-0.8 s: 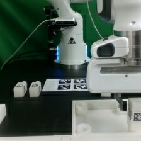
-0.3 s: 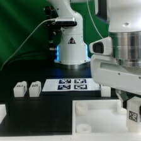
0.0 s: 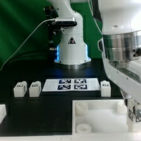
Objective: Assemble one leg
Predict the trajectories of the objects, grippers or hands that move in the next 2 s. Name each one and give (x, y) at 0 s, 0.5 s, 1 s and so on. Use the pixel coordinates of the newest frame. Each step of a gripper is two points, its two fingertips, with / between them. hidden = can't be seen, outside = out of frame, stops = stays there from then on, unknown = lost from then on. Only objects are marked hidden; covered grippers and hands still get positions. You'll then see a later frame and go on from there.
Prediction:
white tagged table leg: (135, 115) (136, 114) (133, 114) (132, 115) (132, 115)
white square tabletop: (106, 117) (105, 115) (103, 117) stops
gripper: (131, 107)/(138, 113) (136, 106)/(135, 113) (137, 103)/(134, 116) outside outside

